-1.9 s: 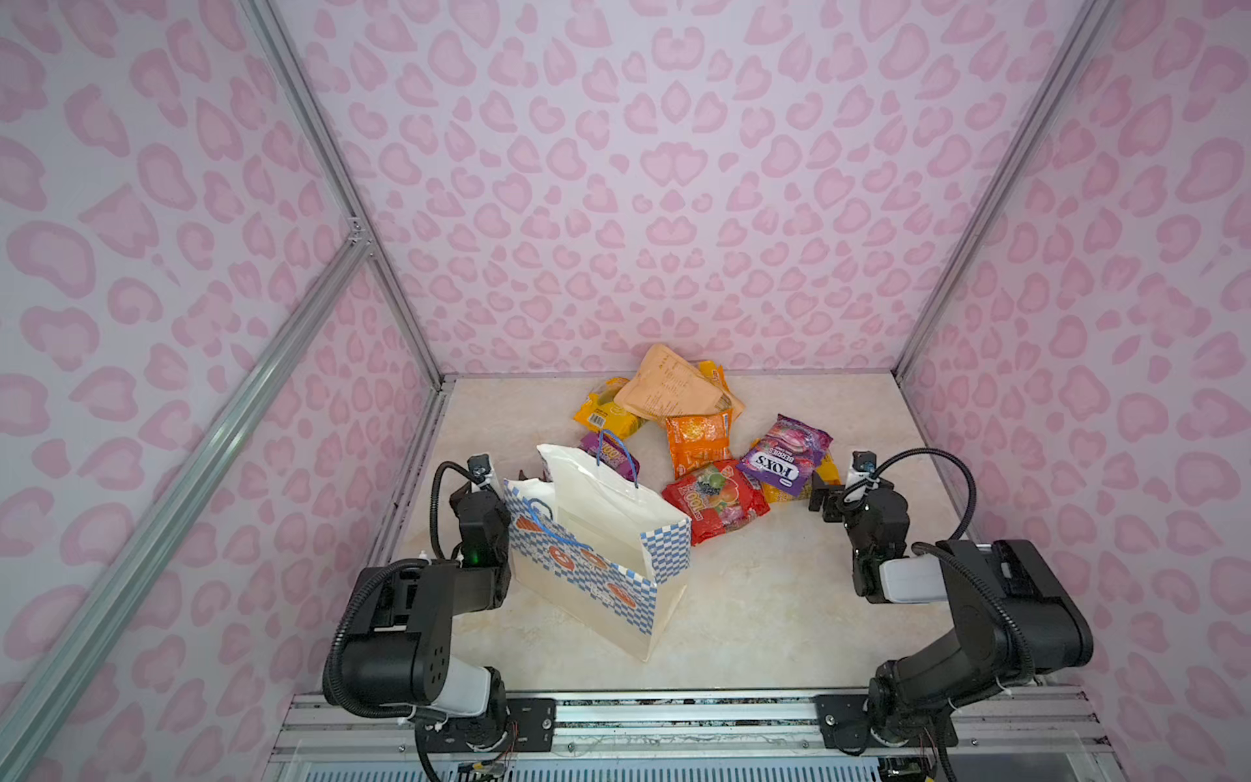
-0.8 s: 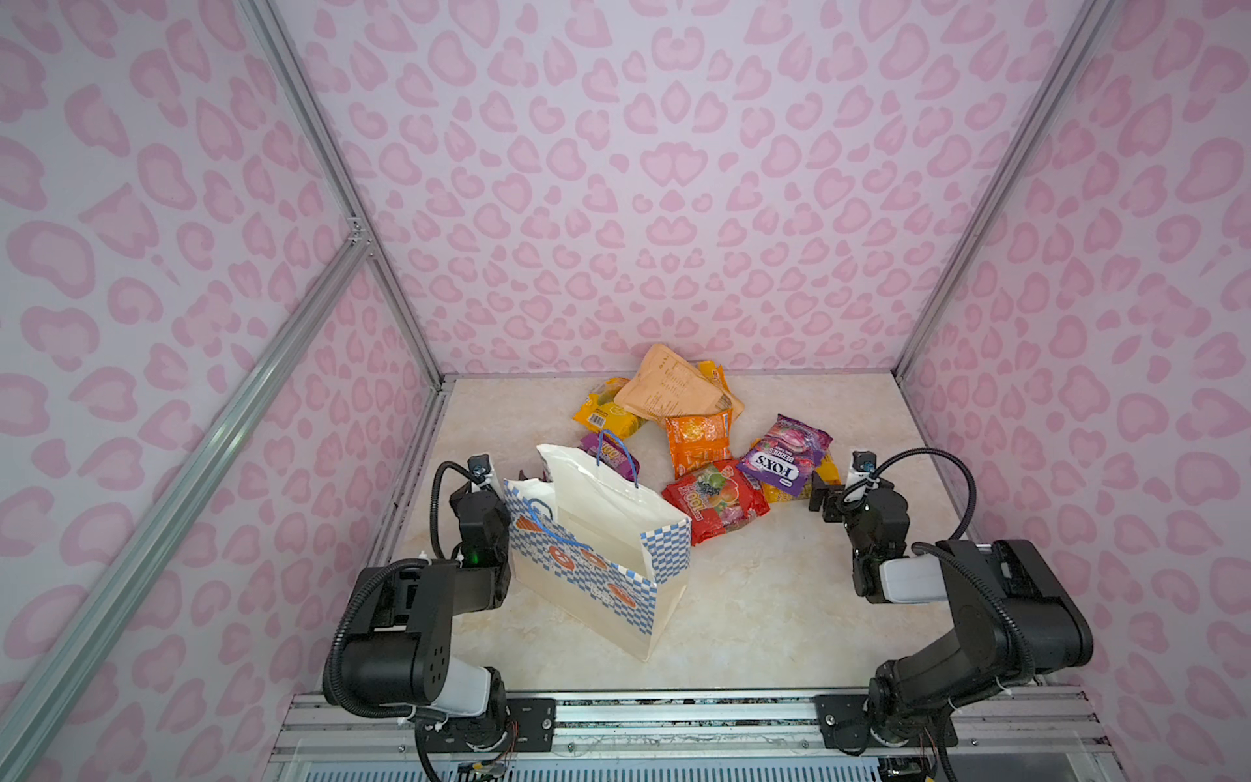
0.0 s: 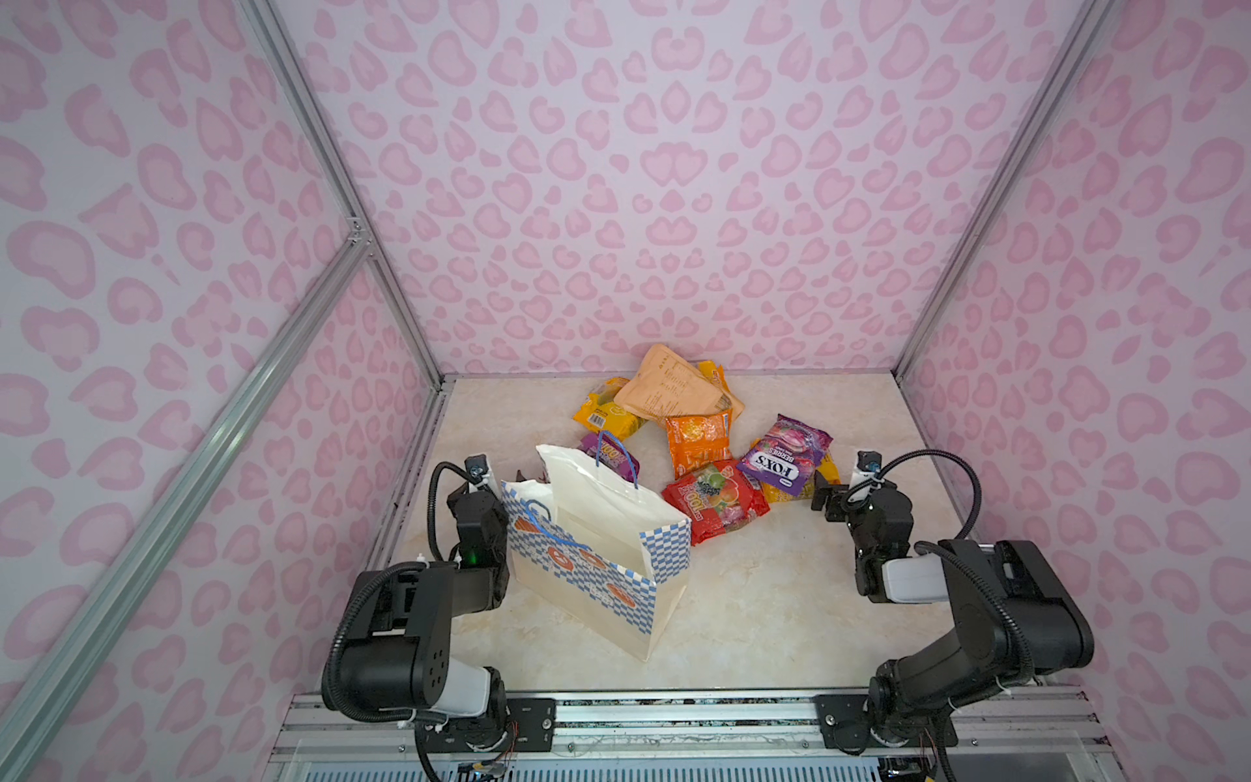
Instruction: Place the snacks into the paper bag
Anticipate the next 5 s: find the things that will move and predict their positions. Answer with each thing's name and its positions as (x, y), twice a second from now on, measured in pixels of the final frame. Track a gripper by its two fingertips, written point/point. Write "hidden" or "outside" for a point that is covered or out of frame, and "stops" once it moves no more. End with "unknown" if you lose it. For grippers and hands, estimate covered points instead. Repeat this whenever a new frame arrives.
blue checkered paper bag: (600, 547) (600, 549) (600, 549) (600, 549) (600, 549) (574, 531) (547, 512) (532, 500) (532, 500) (530, 503) (527, 510)
robot's left gripper: (471, 482)/(520, 473) (419, 491)/(456, 447) (466, 527)/(500, 477) (508, 551)/(531, 517) (521, 535)/(533, 517) (500, 488)/(502, 487) (487, 439)/(492, 436) (380, 456)/(432, 406) (449, 544)/(494, 495) (477, 525)/(506, 492) (492, 509)/(498, 502)
robot's right gripper: (818, 474)/(866, 474) (885, 434)/(929, 465) (864, 436)/(895, 472) (844, 454)/(879, 487) (832, 468)/(867, 498) (811, 475)/(847, 501) (809, 478)/(846, 502) (801, 484)/(839, 506) (773, 483)/(813, 501) (764, 488)/(809, 501) (754, 495)/(798, 503)

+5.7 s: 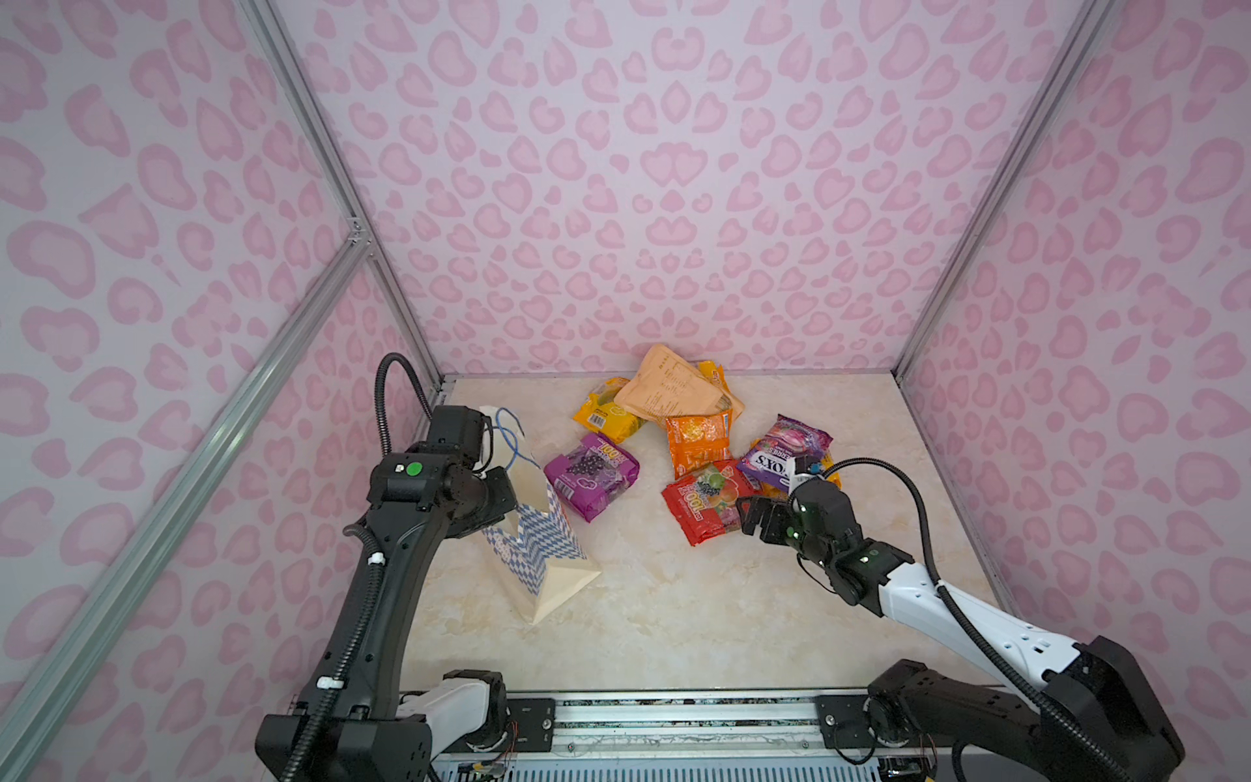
blue checkered paper bag: (522, 520) (522, 519) (533, 488) (530, 480) (533, 472) (530, 481) (530, 489) (530, 497) (532, 512) (526, 522) (522, 517)
red fruit snack packet: (713, 500) (713, 500) (713, 500) (707, 498) (693, 491) (710, 468) (661, 439) (596, 409) (541, 426) (522, 444) (523, 462)
robot's left gripper: (497, 511)/(500, 510) (494, 518)/(496, 518) (500, 511)/(502, 510) (499, 509)/(501, 509) (497, 507)/(499, 506) (498, 509)/(500, 509) (506, 511)/(508, 510) (505, 518)/(507, 517) (502, 537)/(504, 535) stops
robot's right gripper: (738, 501)/(781, 509) (750, 497)/(791, 512) (744, 495)/(781, 513) (725, 491)/(751, 505) (715, 493)/(724, 499) (723, 468)/(725, 469) (730, 409)/(733, 409) (625, 415)/(628, 412) (562, 438)/(565, 434) (536, 446)/(540, 443) (536, 471)/(540, 468)

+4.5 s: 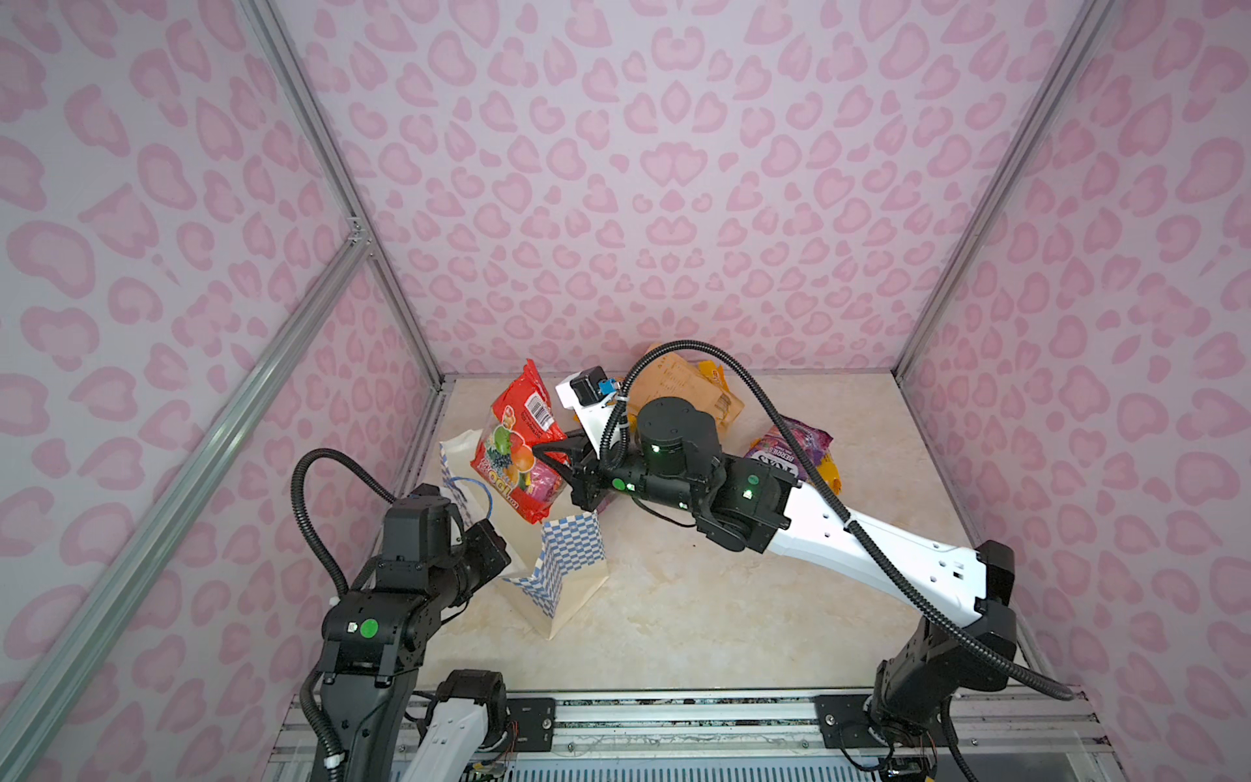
red fruit snack packet: (522, 444) (523, 462) (525, 484) (528, 512) stops
robot's right gripper: (536, 446)/(540, 443) (536, 471)/(540, 468) (521, 493)/(525, 490) (504, 493)/(521, 478) (552, 473)/(592, 439) (640, 480)/(682, 478) (610, 484)/(641, 501) (611, 461)/(641, 481) (600, 463)/(625, 475) (602, 469)/(612, 473) (615, 447)/(617, 448)

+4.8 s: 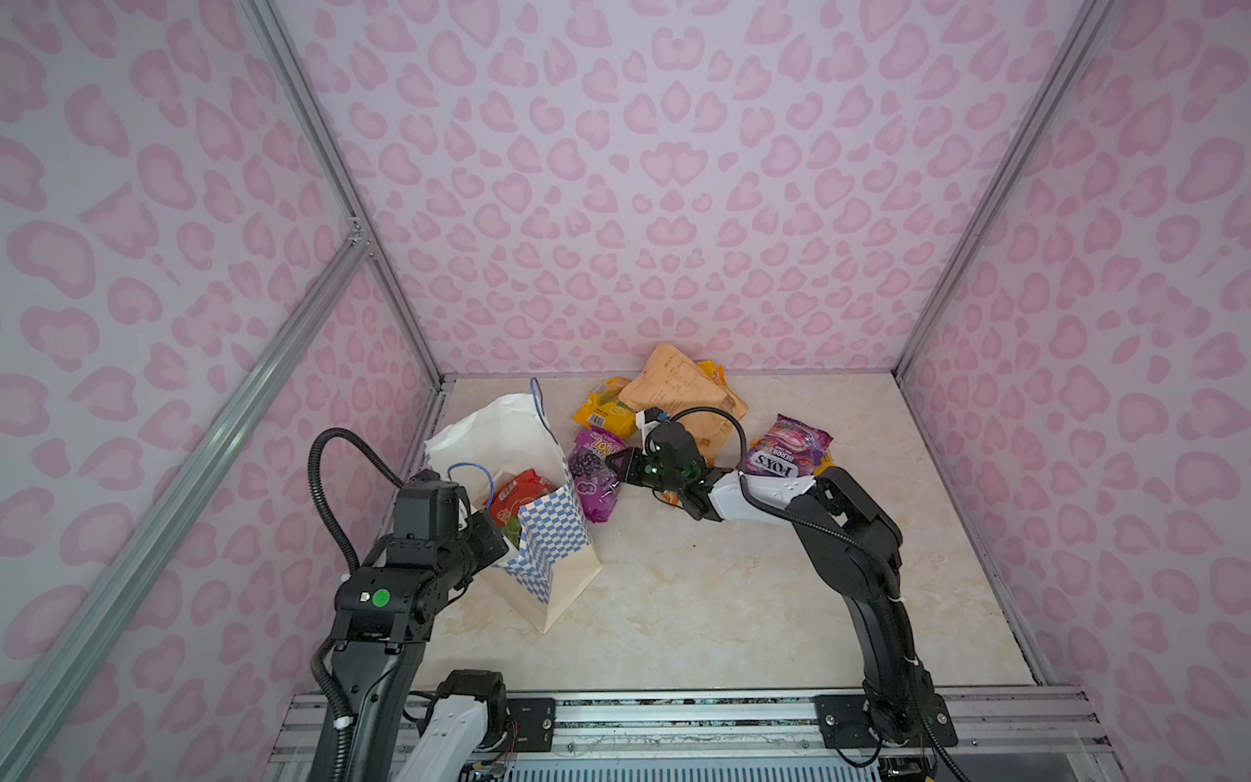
blue checkered paper bag: (518, 508) (534, 502) (568, 498) (592, 490) (600, 479) (594, 484) (588, 489) (586, 489) (583, 489) (577, 488) (573, 487)
red fruit snack packet: (524, 508) (536, 504) hidden hidden (600, 485) (593, 486) (586, 487) (584, 489) (584, 491) hidden hidden
magenta grape snack packet: (594, 471) (629, 438) (676, 410) (697, 395) (680, 401) (638, 400) (599, 405) (590, 409) (579, 424) (570, 454) (563, 478)
robot's left gripper: (489, 533)/(491, 532) (518, 516)/(520, 515) (552, 479)/(554, 478) (597, 449)/(599, 448) (573, 497)/(575, 497) (555, 502)/(557, 501) (562, 489)/(564, 489) (564, 488)/(566, 488) (563, 487)/(565, 487) (560, 480)/(562, 479) (545, 485)/(548, 484)
robot's right gripper: (606, 459)/(609, 460) (641, 421)/(642, 421) (687, 384)/(689, 384) (731, 379)/(733, 379) (696, 388)/(698, 388) (618, 386)/(620, 385) (602, 390)/(604, 389) (592, 383)/(593, 382) (582, 418)/(584, 418) (562, 447)/(571, 444) (546, 436)/(589, 418)

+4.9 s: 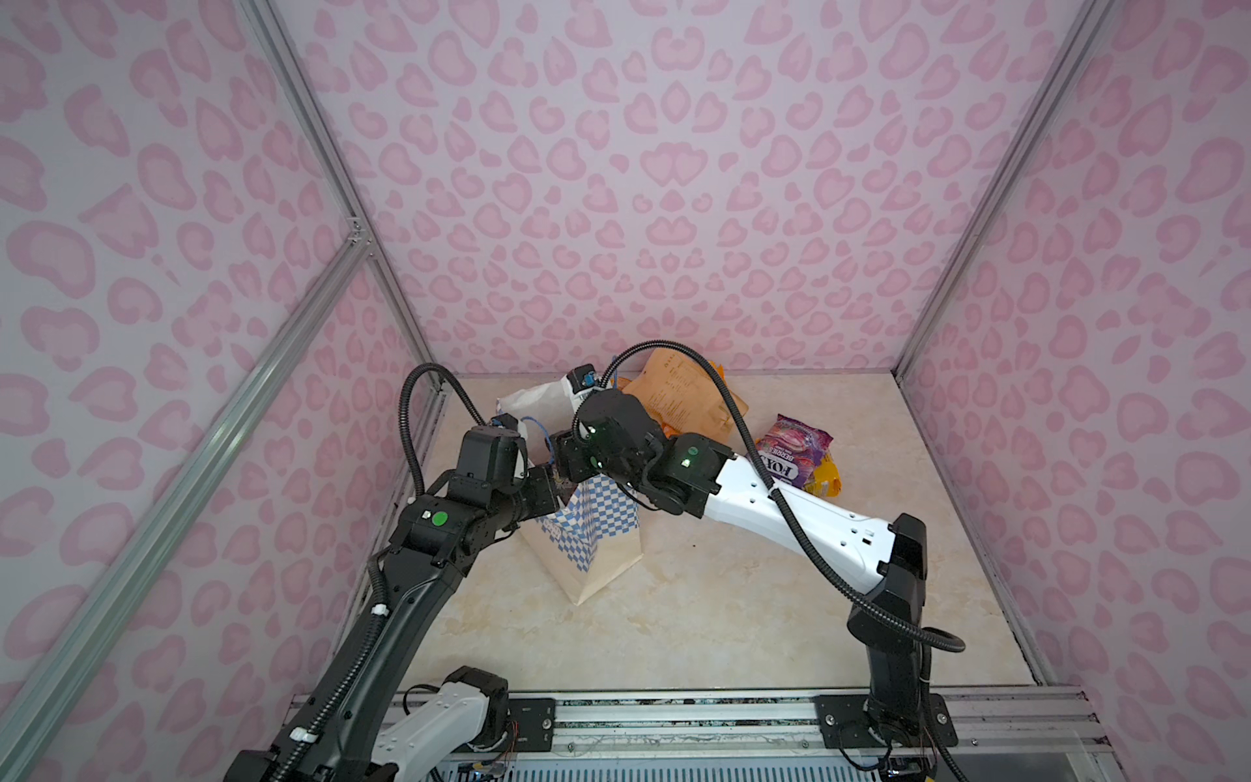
purple Fox's candy packet: (786, 456) (786, 456) (785, 456) (783, 456) (774, 454) (764, 452) (728, 469) (710, 493) stops
robot's right gripper: (546, 442)/(582, 428) (658, 415)/(709, 403) (808, 440)/(848, 462) (802, 431)/(833, 450) (807, 436)/(817, 441) (804, 432)/(806, 432) (754, 436)/(755, 436) (742, 463)/(769, 470) (718, 498)/(756, 513) (702, 496)/(739, 515) (707, 488)/(738, 502)

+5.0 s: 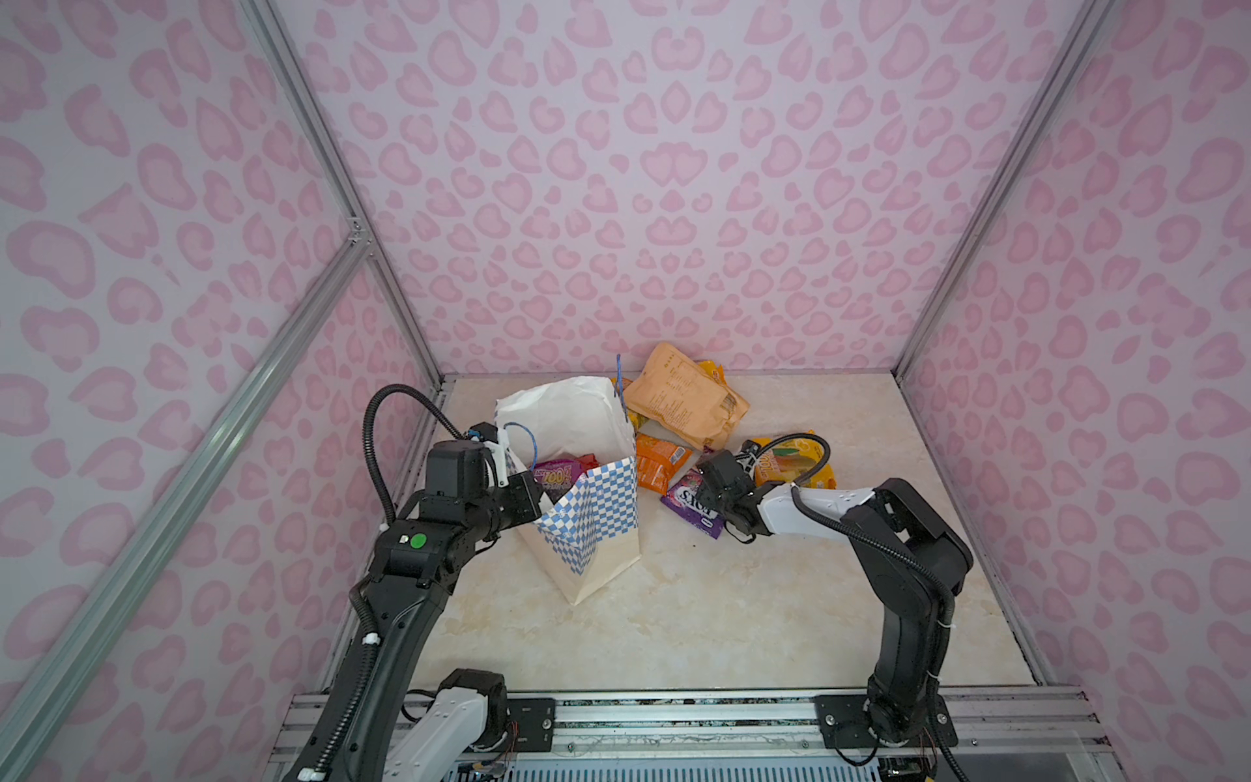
red fruit snack packet: (573, 487) (573, 487) (573, 487) (573, 487) hidden hidden (573, 487) (573, 487) (579, 487) (595, 491) (605, 501)
purple Fox's candy packet: (706, 493) (716, 488) (715, 437) (626, 388) (573, 400) (560, 435) (551, 449) (548, 454) (560, 454) (583, 456) (593, 464)
orange snack packet: (655, 463) (661, 469) (669, 488) stops
robot's left gripper: (539, 488)/(541, 487) (539, 488)/(541, 487) (539, 488)/(541, 487) (539, 488)/(540, 487) (538, 488)/(540, 488) (538, 488)/(540, 488) (537, 488)/(539, 488) (533, 488)/(537, 487) (528, 475)/(532, 473) (507, 485)/(515, 481) (494, 485)/(524, 477)
robot's right gripper: (708, 488)/(738, 501) (720, 491)/(727, 494) (731, 440)/(737, 442) (636, 375)/(642, 374) (556, 384)/(560, 382) (574, 437)/(582, 433) (548, 427)/(597, 401) (589, 402)/(639, 381) (606, 390)/(608, 389) (612, 425)/(614, 425) (613, 425)/(625, 421)

